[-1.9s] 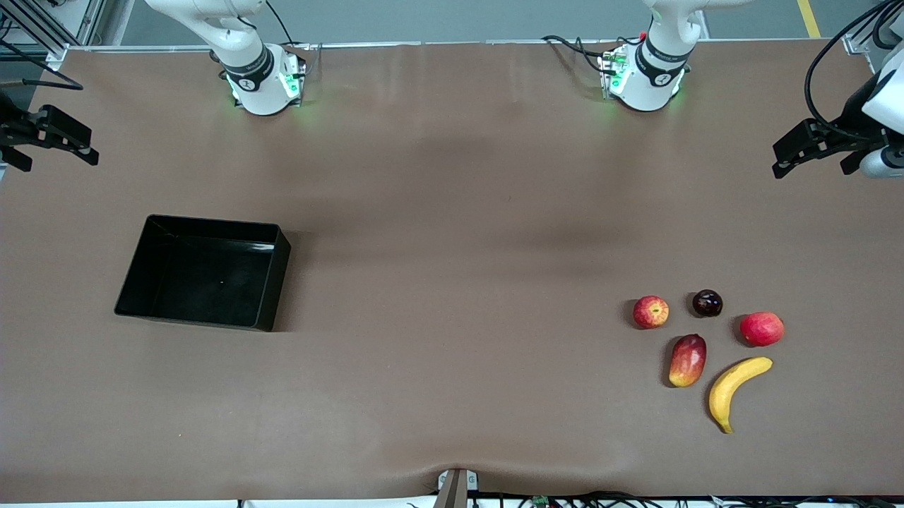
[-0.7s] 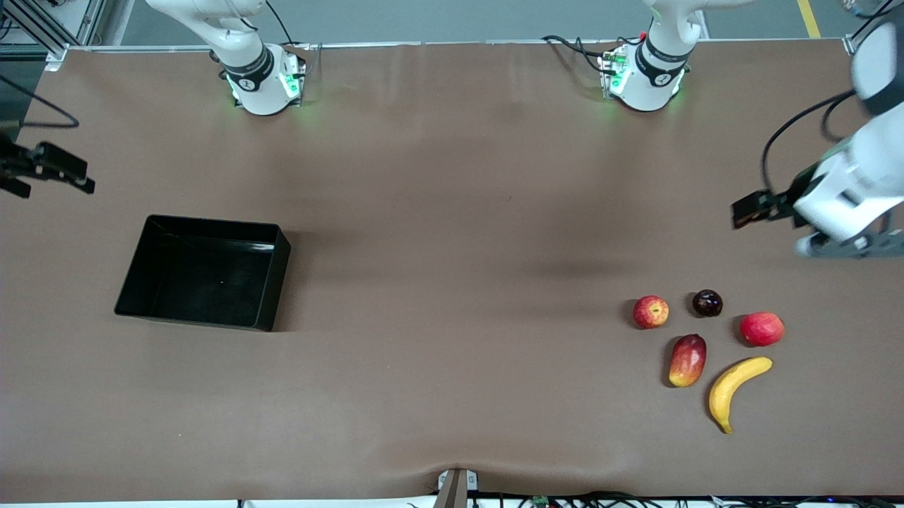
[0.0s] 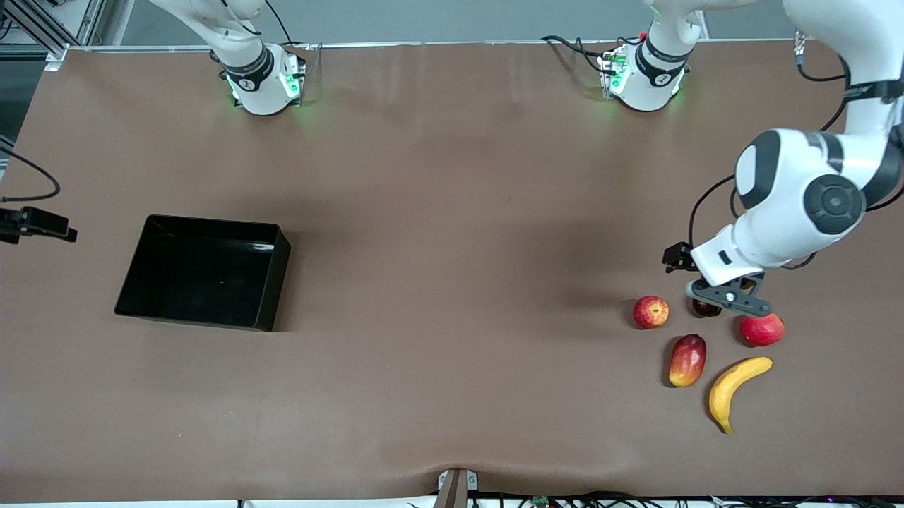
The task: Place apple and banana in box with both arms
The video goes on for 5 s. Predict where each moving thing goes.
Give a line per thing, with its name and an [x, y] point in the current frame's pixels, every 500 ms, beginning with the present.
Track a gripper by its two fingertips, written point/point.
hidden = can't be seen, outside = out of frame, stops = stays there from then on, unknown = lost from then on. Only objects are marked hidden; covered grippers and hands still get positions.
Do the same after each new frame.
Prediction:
black box: [203, 272] [203, 272] [203, 272] [203, 272] [205, 272] [211, 267] [253, 266] [343, 263] [417, 265] [465, 267] [476, 268]
red-yellow apple: [651, 312] [651, 312] [651, 312] [651, 312] [651, 312] [650, 312] [642, 296] [641, 281] [639, 269] [611, 256] [559, 243]
robot's left gripper: [668, 270]/[712, 284] [656, 284]/[693, 303] [648, 293]/[685, 312] [637, 302]/[674, 317] [638, 309]/[664, 319] [638, 309]/[665, 320] [625, 289]/[655, 297] [627, 276]/[657, 281] [626, 265]/[657, 270] [603, 254]/[634, 257] [548, 238]/[578, 240]
robot's right gripper: [17, 233]/[71, 232] [47, 255]/[94, 253] [71, 274]/[113, 273] [107, 269]/[139, 270] [129, 259]/[132, 259] [137, 257]/[139, 258] [169, 259]/[171, 259] [268, 258]/[271, 258] [342, 259]/[344, 258] [397, 258]/[399, 258] [402, 260]/[417, 261]

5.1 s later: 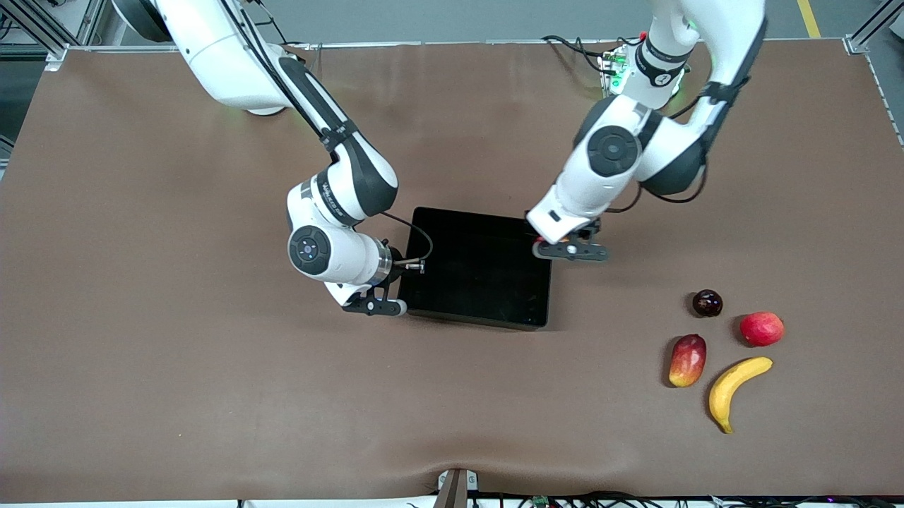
red-yellow apple: [547, 240] hidden hidden hidden [506, 254] stops
robot's left gripper: [535, 237]/[564, 240] [508, 247]/[536, 253] [495, 251]/[522, 256] [489, 249]/[515, 253] [485, 257]/[522, 262] [515, 263]/[561, 263] [605, 292]/[655, 302] [684, 323]/[731, 344] [716, 354]/[758, 380] [719, 365]/[755, 390] [719, 370]/[741, 387]
robot's right gripper: [400, 264]/[422, 266] [351, 279]/[391, 283] [274, 288]/[318, 295] [156, 269]/[204, 275] [54, 223]/[108, 230] [34, 176]/[94, 182] [25, 170]/[86, 173] [19, 164]/[83, 165] [19, 163]/[82, 164] [28, 164]/[89, 164] [28, 164]/[89, 164]

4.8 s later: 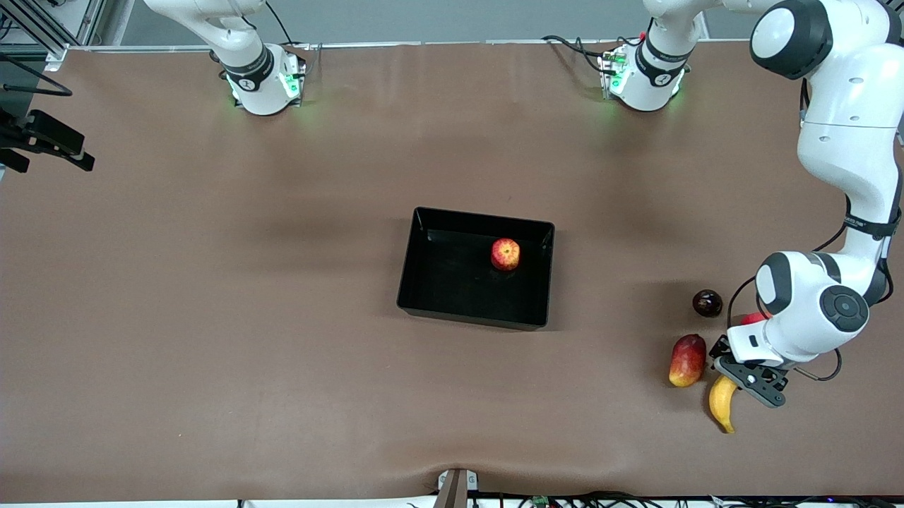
yellow banana: [732, 389] [738, 394] [756, 409] [738, 380] [653, 339] [568, 302] [493, 270] [463, 260] [454, 265] stops
robot's left gripper: [716, 367]/[741, 386] [729, 381]/[743, 392] [753, 393]/[768, 407] [733, 356]/[751, 368] [653, 316]/[670, 326] [550, 281]/[566, 289] [481, 250]/[497, 256] [451, 249]/[465, 254] [442, 255]/[455, 260] [443, 260]/[455, 265] [438, 264]/[466, 274]
robot's right gripper: [28, 164]/[90, 164] [28, 164]/[90, 164] [28, 165]/[89, 165] [26, 165]/[87, 165] [23, 166]/[85, 167] [23, 167]/[85, 168] [23, 167]/[85, 168] [21, 171]/[82, 172] [13, 183]/[76, 184] [24, 179]/[86, 179] [31, 173]/[92, 173]

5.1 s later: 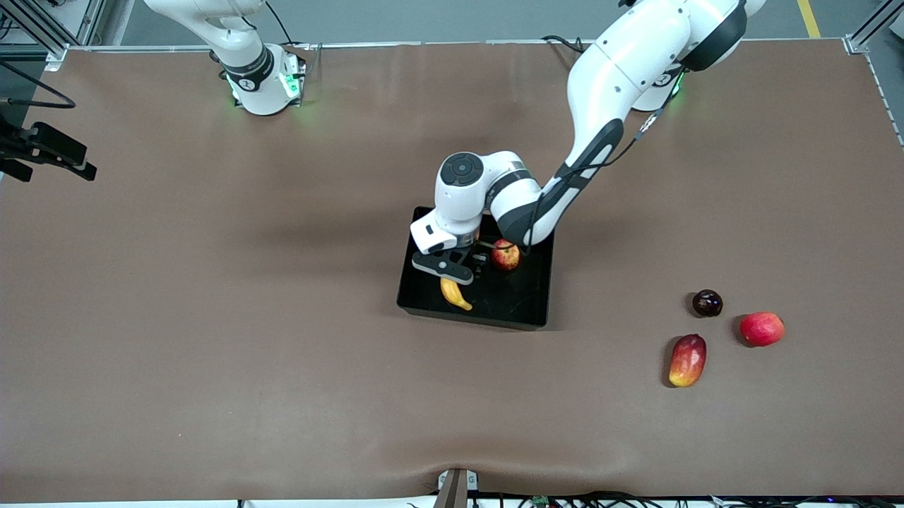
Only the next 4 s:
robot's left gripper: [435, 267]/[469, 278] [456, 280]/[500, 287] [515, 286]/[564, 286] [574, 276]/[627, 274] [663, 249]/[723, 251] [705, 231]/[768, 235] [711, 194]/[775, 197] [715, 157]/[778, 158] [738, 156]/[801, 158]

